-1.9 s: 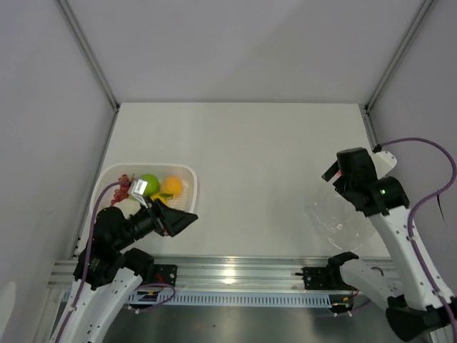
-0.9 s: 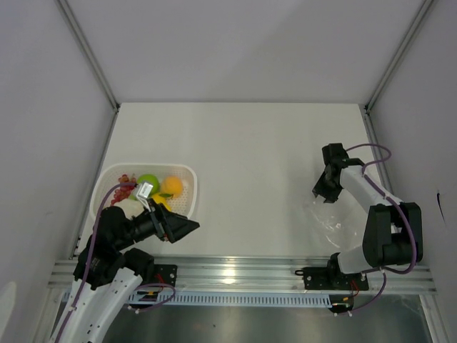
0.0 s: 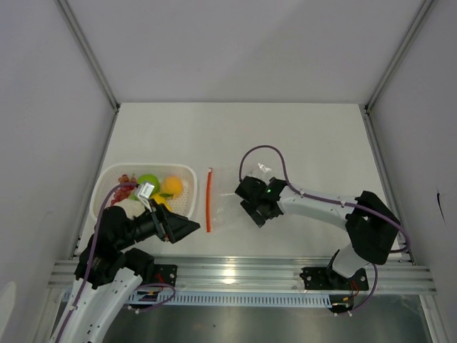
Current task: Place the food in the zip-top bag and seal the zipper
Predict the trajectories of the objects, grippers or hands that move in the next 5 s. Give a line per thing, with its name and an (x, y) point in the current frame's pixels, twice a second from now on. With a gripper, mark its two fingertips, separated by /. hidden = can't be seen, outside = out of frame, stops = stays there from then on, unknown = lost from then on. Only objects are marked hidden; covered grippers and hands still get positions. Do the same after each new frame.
clear zip-top bag with orange zipper: (237, 198) (230, 200) (231, 200) (249, 203) (261, 201) (266, 201) (268, 198) (271, 196) stops
robot's right gripper: (265, 217)/(284, 202) (252, 208)/(276, 200) (247, 204)/(269, 202) (283, 200)/(304, 202) (250, 210)/(269, 200) (246, 227)/(255, 219) (250, 223)/(251, 222) (246, 220)/(258, 212) (250, 227)/(265, 214) (253, 227)/(265, 216) (258, 223)/(269, 213)

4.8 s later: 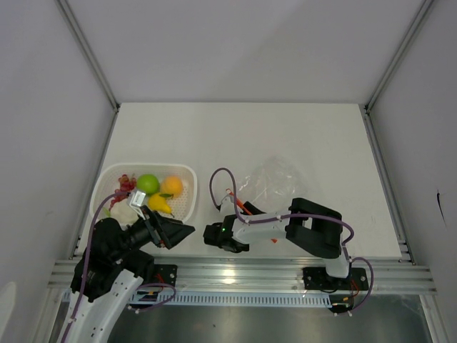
clear zip-top bag with orange zipper: (271, 196) (272, 194) (273, 191) (274, 188) (266, 184) (257, 187) (254, 192) (250, 196) (251, 194) (255, 191) (265, 186)
robot's left gripper: (182, 221)/(194, 226) (182, 221)/(194, 226) (182, 221)/(194, 226) (184, 221)/(195, 225) (195, 218)/(205, 219) (215, 211)/(228, 211) (224, 201)/(238, 201) (229, 206)/(235, 205) (235, 202)/(235, 202) (240, 202)/(240, 202) (240, 198)/(240, 198)
robot's right gripper: (256, 224)/(268, 214) (260, 221)/(270, 212) (264, 217)/(270, 211) (262, 208)/(262, 208) (255, 193)/(255, 193) (248, 196)/(248, 196) (246, 200)/(246, 200) (240, 204)/(240, 204) (238, 197)/(245, 196) (255, 184)/(255, 184) (289, 177)/(289, 177)

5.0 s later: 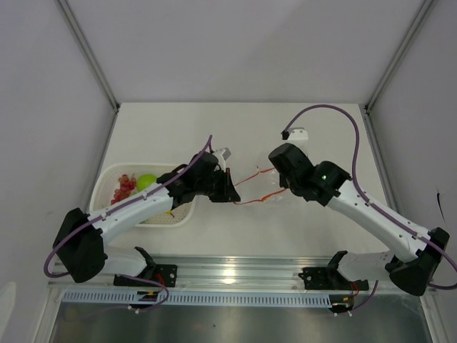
clear zip-top bag with orange zipper: (264, 186) (268, 189) (271, 193) (271, 193) (271, 194) (271, 194) (271, 194) (270, 195) stops
white cauliflower with green leaves: (126, 211) (126, 211) (126, 211) (128, 211) (130, 211) (131, 208) (132, 202) (135, 198) (140, 195) stops
orange peach: hidden hidden (172, 186) (172, 186) (172, 186) (172, 185) (173, 182) (176, 181) (181, 178) stops
white perforated basket: (144, 195) (144, 195) (144, 195) (144, 195) (144, 195) (144, 193) (145, 188) (146, 185) stops
green apple: (148, 184) hidden hidden hidden (148, 184) (148, 182) (149, 178) (150, 174) (149, 171) stops
yellow pear: (159, 203) (159, 203) (159, 203) (159, 203) (159, 203) (159, 201) (158, 197) (161, 196) (168, 195) stops
bunch of red grapes: (123, 189) (123, 189) (123, 189) (123, 189) (123, 189) (124, 187) (125, 182) stops
robot's left gripper: (239, 199)/(239, 199) (246, 198)/(246, 198) (198, 180)/(220, 177) (133, 204)/(154, 186) (117, 226)/(133, 204) (120, 223)/(135, 201) (124, 216)/(134, 201) (125, 215)/(133, 200) (135, 214)/(135, 213) (125, 206)/(138, 186) (129, 206)/(145, 186)
robot's right gripper: (288, 174)/(288, 174) (276, 186)/(276, 186) (273, 187)/(273, 187) (276, 188)/(276, 188) (274, 189)/(274, 189) (273, 189)/(273, 189) (273, 189)/(273, 189) (272, 190)/(272, 190) stops

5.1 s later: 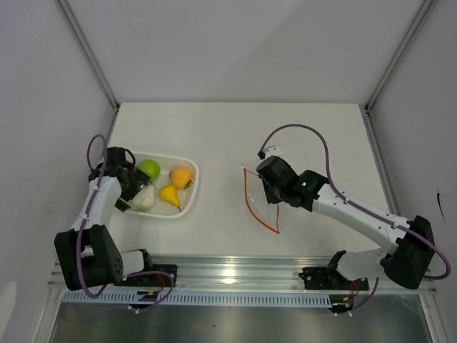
clear zip-top bag with orange zipper: (270, 197) (268, 196) (267, 195) (265, 194) (263, 192) (262, 192) (260, 191) (254, 189) (247, 189) (247, 190) (246, 195)
white cauliflower with green leaves: (141, 196) (142, 190) (144, 185) (162, 178) (208, 174) (227, 183) (240, 191) (239, 189) (233, 186) (236, 188) (247, 197)
robot's left gripper: (129, 206)/(145, 186) (134, 202)/(147, 186) (135, 201)/(146, 186) (145, 180)/(156, 168) (199, 180)/(211, 177) (219, 182)/(228, 180) (234, 198)/(237, 189) (233, 195)/(238, 185) (224, 194)/(234, 185) (223, 194)/(237, 187) (217, 191)/(240, 186)
robot's right gripper: (271, 193)/(271, 193) (270, 193)/(270, 193) (269, 193)/(269, 193) (264, 190)/(264, 190) (260, 187)/(260, 187) (259, 187)/(259, 187) (258, 186)/(258, 186) (252, 187)/(252, 187) (246, 186)/(246, 186) (250, 184)/(250, 184) (248, 180)/(248, 180)

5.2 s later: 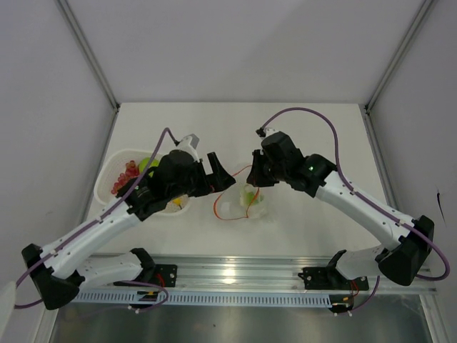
clear zip-top bag with orange zipper: (246, 197) (246, 198) (247, 198) (259, 189) (277, 190) (272, 199) (270, 202) stops
white cauliflower with green leaves: (252, 200) (249, 203) (245, 206) (251, 203) (287, 198) (271, 210) (266, 214) stops
robot's left gripper: (211, 185)/(234, 180) (203, 201)/(223, 198) (226, 204)/(227, 204) (254, 170)/(254, 170) (252, 193)/(253, 192) (216, 178)/(237, 179) (161, 172)/(184, 161) (169, 178)/(188, 164) (172, 181)/(191, 167) (172, 184)/(189, 171) (174, 181)/(186, 171)
robot's right gripper: (248, 180)/(248, 180) (249, 180)/(249, 180) (250, 181)/(250, 181) (274, 169)/(274, 169) (283, 175)/(283, 175) (282, 183)/(282, 183) (281, 183)/(281, 183) (280, 184)/(280, 184) (279, 184)/(279, 184) stops

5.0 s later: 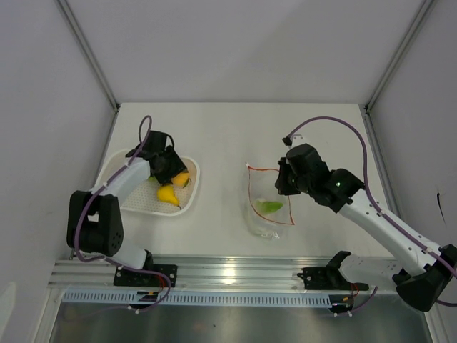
clear zip-top bag with orange zipper: (269, 202) (266, 201) (259, 202) (254, 203) (251, 202) (251, 202) (252, 203) (255, 198) (262, 197) (275, 202) (275, 203)
white cauliflower with green leaves: (266, 214) (265, 213) (260, 213) (257, 213) (256, 213) (256, 212) (256, 212) (253, 207) (256, 209) (275, 210) (276, 209)
orange peach: (179, 176) (188, 167) (223, 174) (245, 181) (246, 190) (249, 213) (251, 216) (256, 211) (262, 212) (274, 215) (272, 216)
robot's left gripper: (174, 181)/(186, 171) (175, 170)/(186, 163) (219, 171)/(229, 170) (240, 185)/(250, 185) (237, 194)/(250, 193) (227, 189)/(250, 188) (217, 187)/(238, 186) (236, 198)/(238, 198) (260, 182)/(260, 182) (255, 196)/(255, 196) (256, 200)/(256, 200)
robot's right gripper: (276, 184)/(276, 184) (272, 186)/(272, 186) (262, 182)/(262, 182) (264, 184)/(264, 184) (263, 185)/(263, 185) (263, 185)/(263, 185) (263, 185)/(263, 185) (265, 185)/(265, 185) (280, 184)/(280, 184) (284, 186)/(284, 186) (286, 186)/(286, 186)

